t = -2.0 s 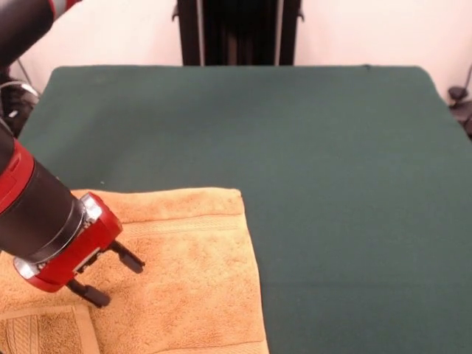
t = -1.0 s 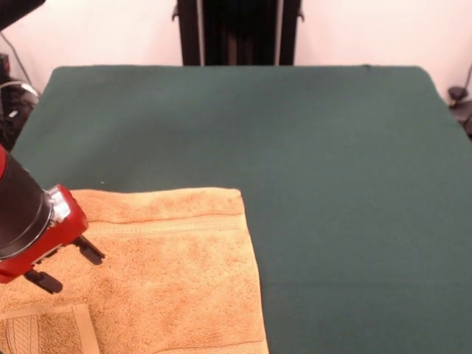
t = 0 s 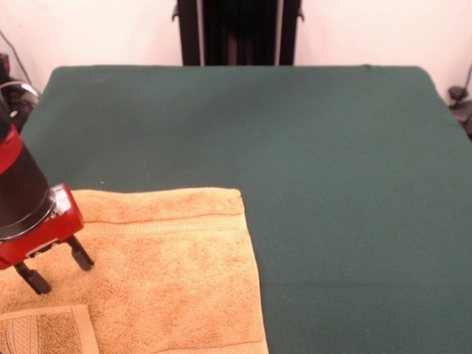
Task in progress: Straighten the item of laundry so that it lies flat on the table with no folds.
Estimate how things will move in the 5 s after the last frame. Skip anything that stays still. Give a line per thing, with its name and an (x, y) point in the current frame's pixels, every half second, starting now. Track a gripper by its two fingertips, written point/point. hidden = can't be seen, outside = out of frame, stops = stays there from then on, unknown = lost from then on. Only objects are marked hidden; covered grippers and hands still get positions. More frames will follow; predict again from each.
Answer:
orange towel: (130, 274) (130, 274) (130, 274) (130, 274) (130, 274) (130, 274) (128, 277) (126, 280) (123, 284) stops
gripper: (86, 269)/(54, 286) (97, 262)/(63, 274) (118, 218)/(87, 230) (121, 196)/(92, 206) (113, 214)/(82, 223) (128, 261)/(92, 269) (117, 301)/(81, 306) (113, 305)/(77, 311) (108, 311)/(72, 316) (105, 318)/(69, 322) (103, 322)/(68, 323)

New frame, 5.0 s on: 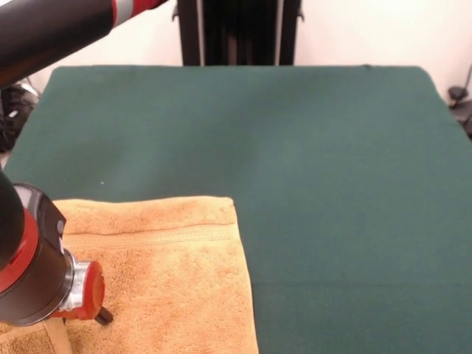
gripper: (103, 322)/(68, 323) (109, 323)/(74, 325) (120, 314)/(83, 317) (123, 293)/(86, 296) (131, 295)/(94, 300) (142, 342)/(105, 347) outside outside (92, 351)/outside (19, 323)/outside outside

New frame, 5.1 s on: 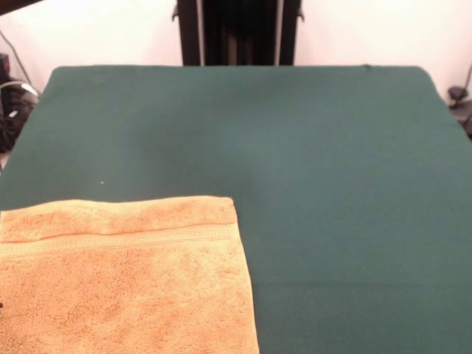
gripper: outside (18, 280)/outside (55, 193)/(30, 225) (65, 215)/(36, 249) (68, 299)/(27, 332) (106, 335)/outside (125, 340)/outside (122, 340)/outside (83, 324)/(43, 349) (114, 320)/(78, 340) (132, 330)/(96, 349)

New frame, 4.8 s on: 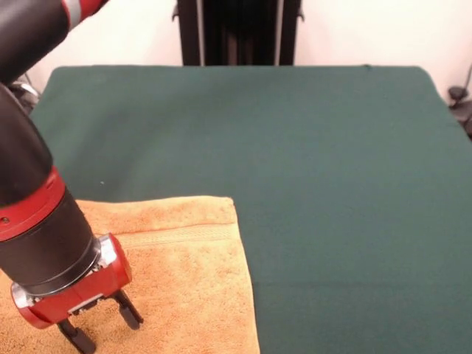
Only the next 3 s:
gripper: (135, 328)/(100, 347) (129, 330)/(93, 349) (127, 340)/outside (128, 344)/outside (128, 332)/(91, 347) (129, 300)/(95, 314) (130, 264)/(98, 278)

